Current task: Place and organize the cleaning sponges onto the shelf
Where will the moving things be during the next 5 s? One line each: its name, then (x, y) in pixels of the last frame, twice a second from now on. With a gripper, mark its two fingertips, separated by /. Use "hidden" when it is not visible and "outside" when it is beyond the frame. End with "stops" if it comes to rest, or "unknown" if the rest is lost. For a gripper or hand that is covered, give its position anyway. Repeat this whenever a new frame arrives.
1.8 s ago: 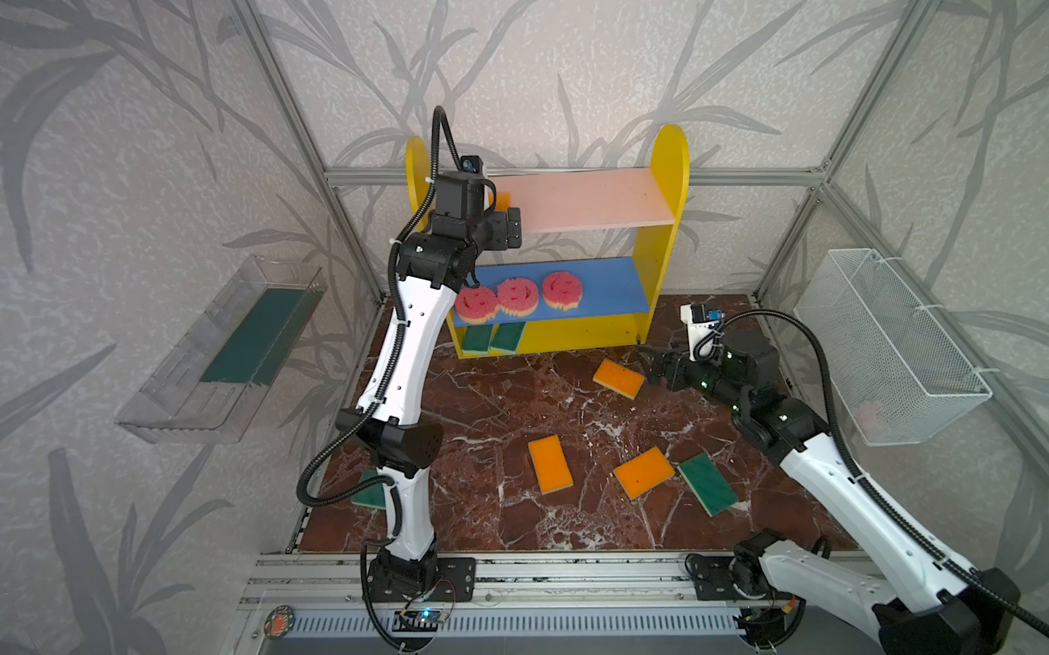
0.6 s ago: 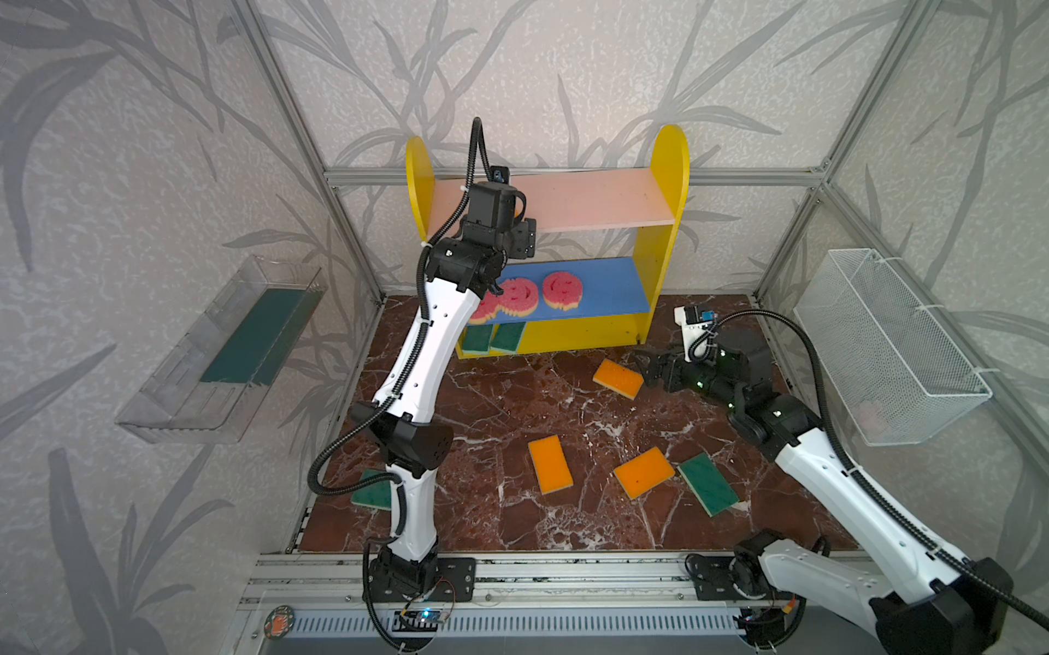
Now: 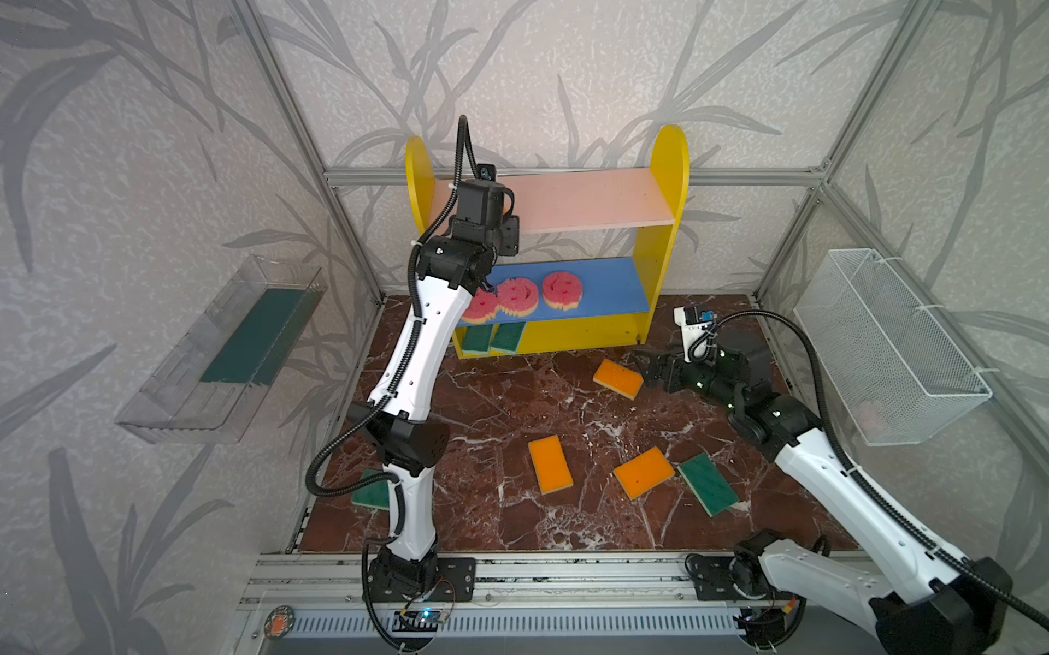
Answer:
robot's left gripper: (476, 222)/(508, 224) (447, 216)/(479, 216) (438, 217)/(477, 217) (433, 218)/(478, 217) (443, 225)/(488, 226) (429, 226)/(476, 227) (423, 226)/(470, 228) (407, 228)/(455, 227) (400, 227)/(450, 225) (388, 234)/(437, 230) (386, 239)/(438, 233)

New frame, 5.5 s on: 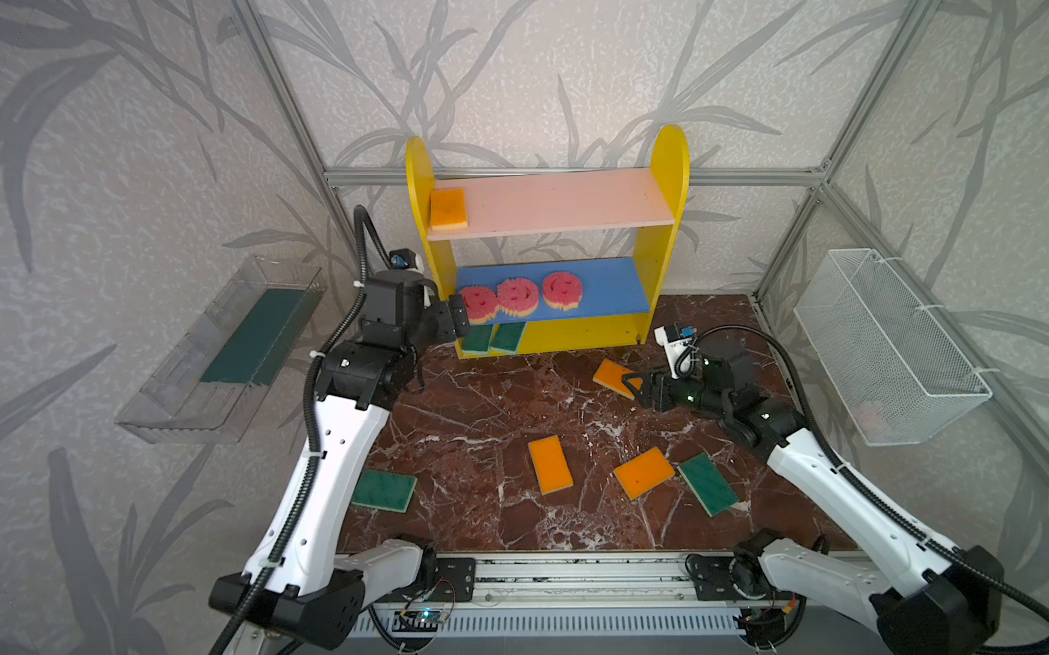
orange sponge: (551, 463) (551, 463) (551, 463) (550, 463) (546, 456) (533, 408) (504, 300) (494, 236) (504, 219) (514, 200) (516, 187)
robot's left gripper: (414, 310)/(462, 303) (457, 420)/(496, 413) (458, 448)/(494, 437) (457, 444)/(493, 432) (457, 442)/(493, 430) (454, 422)/(491, 411) stops
robot's right gripper: (622, 379)/(643, 374) (576, 457)/(593, 452) (564, 480)/(579, 476) (561, 487)/(574, 485) (563, 483)/(565, 482) (551, 440)/(552, 440) (522, 315)/(523, 314) (506, 254)/(507, 254) (509, 235)/(510, 235) (520, 219)/(521, 219) (523, 216)/(529, 215)

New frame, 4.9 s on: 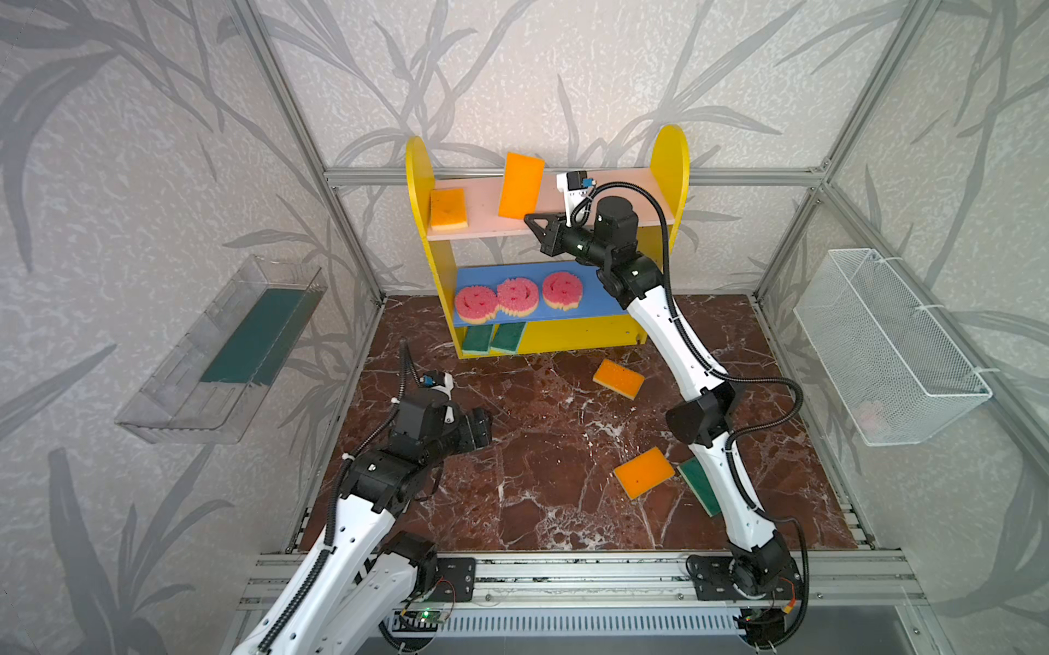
orange sponge: (521, 185) (500, 197) (502, 205) (502, 205) (505, 205) hidden (498, 205) hidden hidden hidden (483, 203)
robot's left gripper: (452, 423)/(491, 415) (447, 408)/(487, 401) (440, 385)/(483, 378) (439, 258)/(486, 254) (470, 196)/(514, 197) (493, 189)/(534, 198) (503, 192)/(541, 207) (485, 188)/(524, 203) (463, 190)/(503, 202) (463, 178)/(509, 188) (461, 204)/(507, 209)
robot's right gripper: (525, 217)/(527, 217) (517, 216)/(529, 213) (515, 217)/(530, 213) (536, 220)/(553, 215) (583, 320)/(600, 314) (604, 378)/(620, 372) (599, 391)/(616, 385) stops

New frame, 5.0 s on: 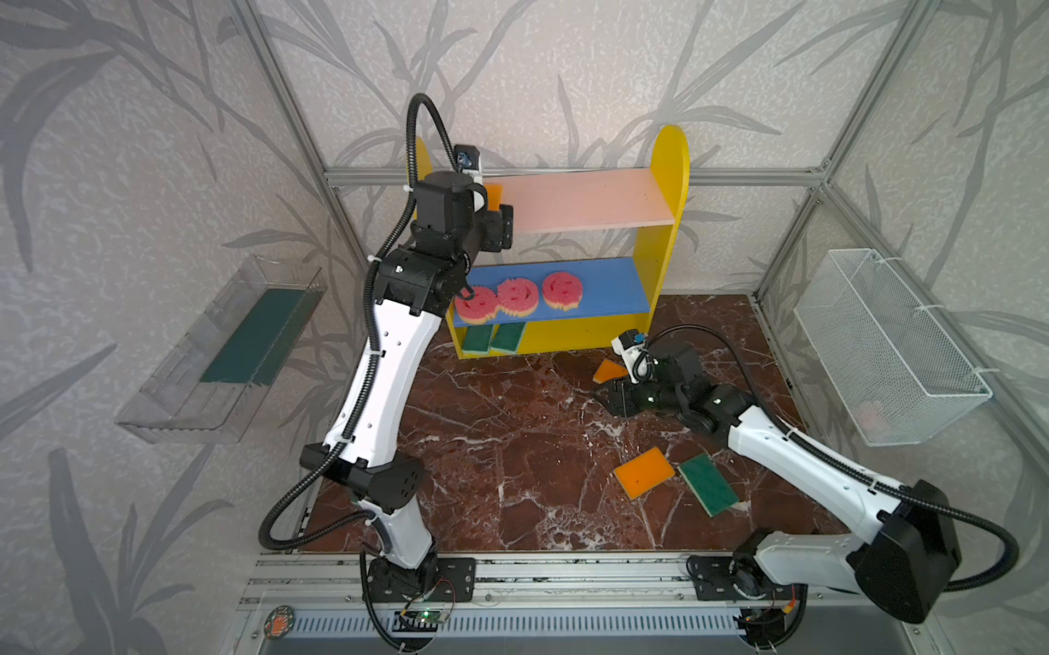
orange sponge: (618, 378) (618, 378) (618, 378) (618, 378) (616, 378) (617, 380) (604, 361) (570, 298) (534, 221) (523, 206) (518, 195)
robot's left gripper: (461, 203)/(507, 209) (479, 315)/(516, 313) (498, 406)/(533, 404) (505, 422)/(539, 421) (503, 418)/(538, 417) (501, 408)/(537, 406) (491, 395)/(528, 392) (478, 391)/(516, 387) stops
robot's right gripper: (592, 391)/(610, 386) (622, 374)/(640, 377) (619, 364)/(637, 369) (626, 364)/(643, 368) (623, 377)/(637, 379) (628, 391)/(634, 393) (622, 382)/(622, 383) (587, 302)/(588, 302) (551, 237)/(552, 237) (538, 222)/(538, 222) (531, 213)/(531, 213)

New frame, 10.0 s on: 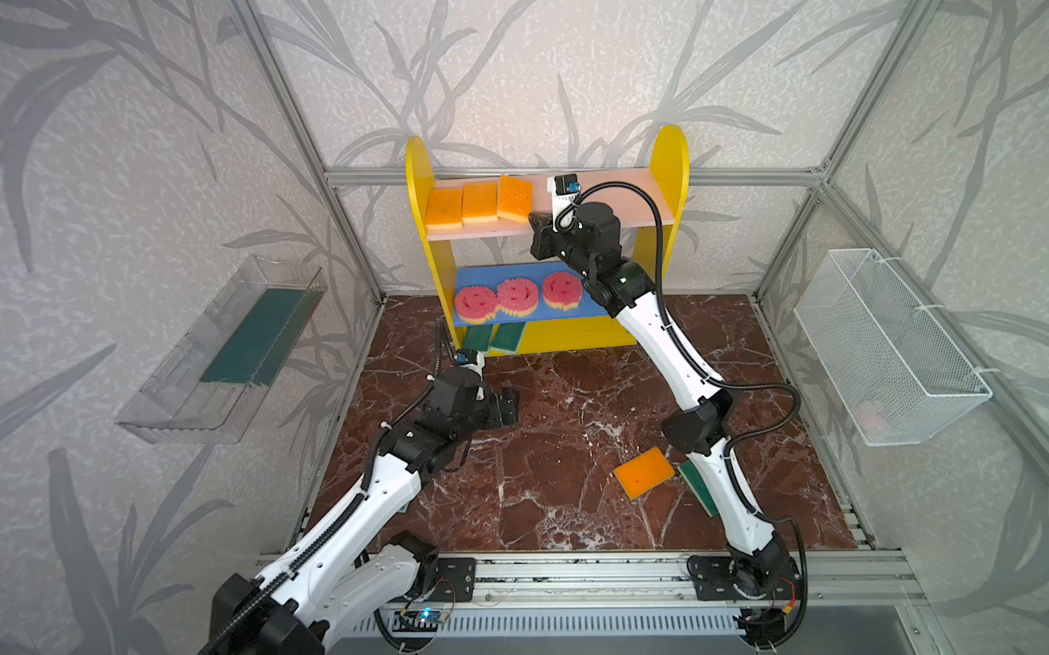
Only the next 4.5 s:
orange sponge: (644, 472) (644, 472) (644, 472) (644, 472) (644, 472) (644, 472) (644, 471) (629, 457) (573, 421) (572, 426)
robot's left gripper: (480, 397)/(518, 394) (480, 397)/(518, 394) (480, 397)/(518, 393) (498, 390)/(536, 389) (562, 419)/(594, 428) (608, 452)/(628, 462) (617, 467)/(627, 472) (607, 460)/(607, 460) (554, 435)/(557, 435) (532, 425)/(554, 419)
robot's right gripper: (530, 216)/(531, 216) (535, 215)/(536, 215) (531, 214)/(542, 212) (544, 232)/(564, 227) (646, 332)/(665, 334) (682, 392)/(697, 401) (685, 389)/(699, 398) (682, 388)/(696, 397) (620, 413)/(635, 417) (585, 426)/(600, 429)

